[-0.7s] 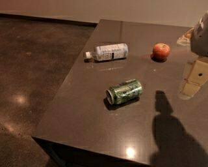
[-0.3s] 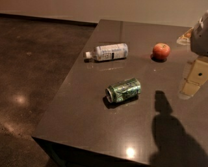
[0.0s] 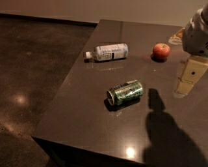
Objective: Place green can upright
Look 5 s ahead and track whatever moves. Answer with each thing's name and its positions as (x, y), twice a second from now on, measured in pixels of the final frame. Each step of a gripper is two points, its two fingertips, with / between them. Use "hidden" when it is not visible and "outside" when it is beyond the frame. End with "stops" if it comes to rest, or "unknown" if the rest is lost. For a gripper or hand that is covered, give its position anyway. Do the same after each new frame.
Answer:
green can: (125, 93) (125, 92) (124, 92) (125, 94) (124, 93) (124, 92) (124, 92) (125, 93) (128, 91) (132, 84) (137, 73)
robot gripper: (178, 96)/(170, 41) (167, 98)/(154, 46) (159, 102)/(142, 53) (152, 108)/(130, 60) (145, 114)/(121, 67) (139, 118)/(114, 73) (133, 119)/(110, 78) (125, 114)/(110, 84) (121, 104)/(114, 83) (124, 94)/(119, 74) (128, 80)/(126, 61)

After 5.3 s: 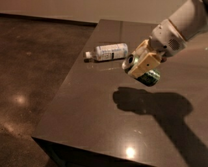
green can: (141, 70) (144, 67) (146, 66) (148, 66) (146, 67) (145, 69) (142, 72) (140, 74) (139, 77) (139, 77) (140, 78)
robot gripper: (130, 74)/(132, 57) (133, 68)/(138, 53) (136, 64)/(142, 52) (138, 63)/(145, 51) (139, 64)/(146, 53) (138, 66)/(145, 55) (136, 69)/(143, 58) (134, 72)/(142, 61) (133, 75)/(140, 63) (134, 80)/(141, 60) (135, 86)/(142, 57)

